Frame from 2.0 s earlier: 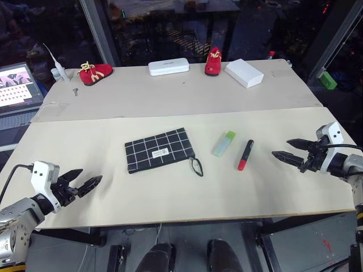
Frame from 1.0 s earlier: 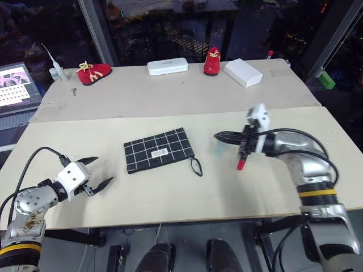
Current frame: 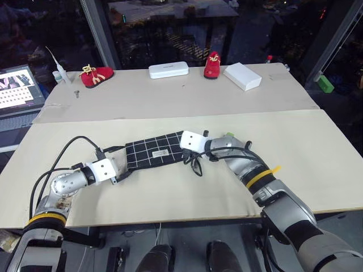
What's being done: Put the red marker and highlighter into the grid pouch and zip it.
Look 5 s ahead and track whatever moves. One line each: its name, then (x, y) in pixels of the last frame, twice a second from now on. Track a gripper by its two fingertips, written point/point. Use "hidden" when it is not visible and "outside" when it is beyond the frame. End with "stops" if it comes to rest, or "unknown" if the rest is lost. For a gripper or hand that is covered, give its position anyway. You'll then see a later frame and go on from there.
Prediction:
black grid-pattern pouch: (160, 151) (161, 148) (161, 145) (160, 140) (158, 135) (158, 134) (159, 134) (159, 134) (163, 132) (164, 134) (167, 133)
left gripper: (125, 147)/(135, 169) (137, 151)/(142, 161) (145, 152)/(147, 155) (147, 149)/(148, 152) (148, 147)/(150, 150) (149, 146)/(150, 149) (149, 145)/(151, 148) (150, 144)/(151, 147) (153, 143)/(155, 146) (154, 147)/(156, 150) (158, 146)/(160, 149)
right gripper: (183, 150)/(183, 158) (184, 147)/(184, 156) (186, 144)/(185, 153) (191, 138)/(184, 146) (195, 132)/(183, 140) (187, 135)/(177, 141) (173, 144)/(169, 147) (149, 151)/(147, 154) (178, 146)/(169, 158) (246, 131)/(231, 139) (248, 149)/(235, 152)

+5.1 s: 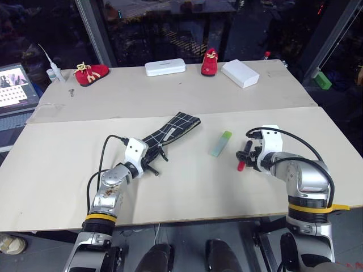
black grid-pattern pouch: (168, 133) (165, 134) (169, 134) (173, 134) (173, 134) (174, 133) (175, 134) (174, 133) (174, 134) (174, 133) (171, 126)
red-capped black marker: (245, 156) (251, 156) (228, 139) (205, 128) (205, 128) (208, 126) (200, 128) (193, 131) (188, 133) (187, 130) (181, 118)
left gripper: (158, 146)/(161, 148) (156, 146)/(158, 149) (159, 146)/(161, 149) (162, 147)/(163, 149) (162, 146)/(164, 149) (163, 146)/(165, 148) (163, 145)/(165, 148) (163, 145)/(165, 148) (163, 145)/(165, 147) (163, 143)/(165, 146) (160, 135)/(162, 137)
right gripper: (248, 153)/(236, 154) (251, 154)/(243, 155) (226, 137)/(222, 140) (201, 124)/(202, 129) (202, 124)/(203, 129) (207, 121)/(207, 127) (197, 122)/(199, 130) (187, 119)/(192, 135) (185, 116)/(191, 137) (203, 107)/(205, 131) (221, 97)/(216, 124)

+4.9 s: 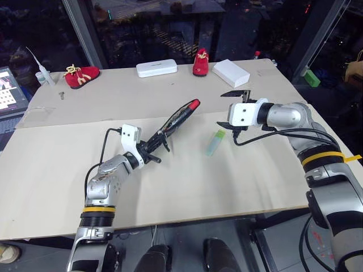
black grid-pattern pouch: (172, 124) (164, 131) (167, 133) (169, 135) (172, 137) (173, 137) (174, 138) (175, 138) (178, 138) (180, 138) (179, 141)
red-capped black marker: (183, 116) (177, 127) (180, 129) (182, 132) (183, 135) (185, 136) (185, 136) (187, 138) (188, 138) (189, 139) hidden
green highlighter: (215, 143) (215, 143) (215, 143) (216, 143) (217, 143) (219, 131) (221, 117) (214, 116) (209, 126) (204, 136) (187, 143)
left gripper: (162, 134)/(164, 136) (154, 138)/(156, 141) (156, 140)/(158, 143) (157, 143)/(159, 146) (158, 146)/(160, 148) (159, 146)/(161, 149) (160, 146)/(161, 149) (161, 147)/(162, 150) (163, 146)/(165, 149) (166, 146)/(167, 149) (166, 149)/(168, 152)
right gripper: (221, 95)/(216, 122) (223, 107)/(218, 131) (223, 116)/(216, 135) (223, 129)/(213, 139) (223, 141)/(210, 144) (223, 129)/(212, 133) (224, 113)/(216, 120) (216, 109)/(212, 120) (209, 120)/(207, 130) (203, 130)/(202, 140) (185, 138)/(186, 147)

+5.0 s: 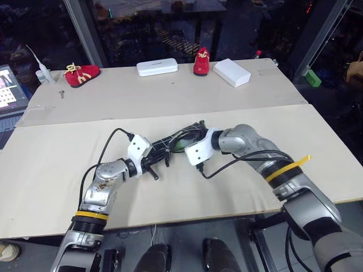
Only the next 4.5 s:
black grid-pattern pouch: (179, 141) (175, 142) (181, 140) (184, 139) (185, 139) (185, 139) (185, 138) (188, 139) (199, 152) (200, 154)
green highlighter: (187, 143) (182, 146) (188, 140) (192, 139) (192, 138) (192, 138) hidden hidden hidden hidden
left gripper: (166, 149)/(168, 152) (165, 151)/(167, 154) (167, 149)/(169, 151) (170, 147)/(171, 150) (170, 146)/(172, 149) (170, 146)/(172, 149) (171, 147)/(172, 150) (173, 147)/(175, 150) (184, 159)/(185, 162) (164, 138)/(176, 147)
right gripper: (185, 138)/(186, 147) (177, 138)/(179, 152) (182, 144)/(180, 163) (191, 161)/(179, 175) (167, 154)/(164, 159) (174, 145)/(172, 147) (234, 132)/(233, 134) (237, 138)/(225, 147) (265, 154)/(256, 165) (273, 148)/(261, 158)

